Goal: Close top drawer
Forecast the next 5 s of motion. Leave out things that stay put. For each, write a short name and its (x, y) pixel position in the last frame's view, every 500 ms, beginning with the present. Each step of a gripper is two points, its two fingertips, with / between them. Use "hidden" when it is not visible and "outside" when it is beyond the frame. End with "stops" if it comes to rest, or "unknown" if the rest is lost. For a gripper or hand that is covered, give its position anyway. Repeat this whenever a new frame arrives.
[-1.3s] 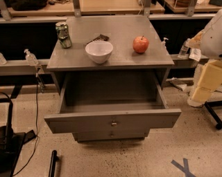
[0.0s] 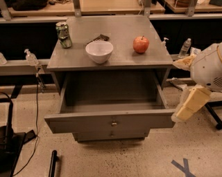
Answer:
white gripper with yellow fingers: (174, 63)/(174, 120) (173, 68)/(173, 121) (167, 82)/(166, 130) (157, 95)/(157, 136) (148, 112)/(147, 131) (148, 120)/(148, 123) (148, 120)/(148, 123) (146, 122)/(147, 125) (144, 125)/(144, 128) (143, 126)/(143, 129) (142, 124)/(143, 128)

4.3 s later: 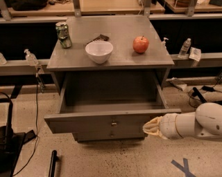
gray drawer with metal knob: (113, 102) (113, 102) (112, 98) (112, 94) (112, 94) (112, 89) (111, 87) (111, 85) stops
white gripper with yellow fingers: (143, 127)/(144, 130) (142, 125)/(143, 128) (143, 117)/(143, 120) (143, 110)/(143, 113) (142, 109)/(142, 112) (137, 102)/(138, 105) (136, 100)/(136, 102) (135, 97)/(135, 100) stops

